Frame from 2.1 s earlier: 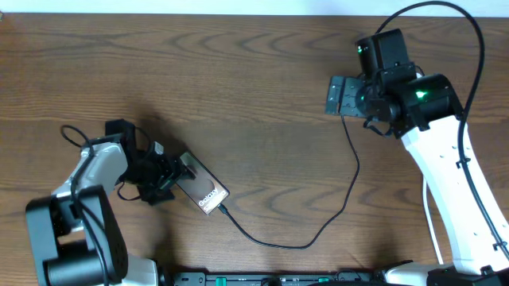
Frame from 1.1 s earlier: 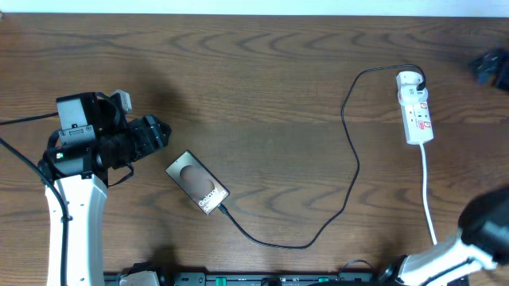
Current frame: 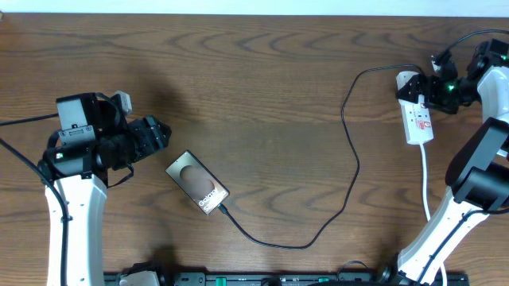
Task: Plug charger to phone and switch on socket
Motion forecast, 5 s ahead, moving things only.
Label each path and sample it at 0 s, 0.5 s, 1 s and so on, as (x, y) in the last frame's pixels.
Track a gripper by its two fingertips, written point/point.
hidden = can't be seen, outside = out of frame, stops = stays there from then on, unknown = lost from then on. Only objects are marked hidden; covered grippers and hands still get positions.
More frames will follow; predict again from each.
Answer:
robot's left gripper: (145, 141)/(170, 129) (145, 141)/(170, 129) (145, 141)/(170, 129) (142, 142)/(172, 128) (142, 143)/(172, 128) (142, 143)/(172, 128) (137, 151)/(169, 137) (133, 121)/(175, 121) (133, 150)/(173, 151) (145, 164)/(181, 163) (145, 164)/(181, 163)
robot's right gripper: (398, 95)/(425, 104) (397, 95)/(425, 103) (393, 98)/(421, 106) (394, 97)/(424, 109) (441, 48)/(480, 66) stops

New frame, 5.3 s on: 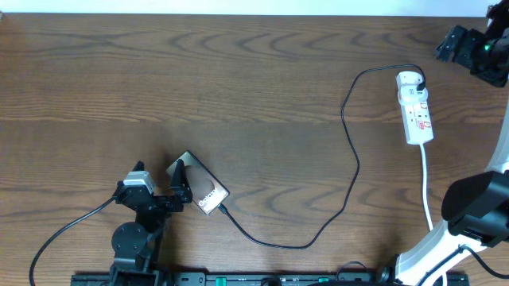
robot's right gripper: (439, 51)/(478, 69) (439, 51)/(478, 70) (445, 64)/(488, 83) (480, 80)/outside (411, 94)/(469, 94) (377, 139)/(424, 137) (371, 162)/(414, 162) stops

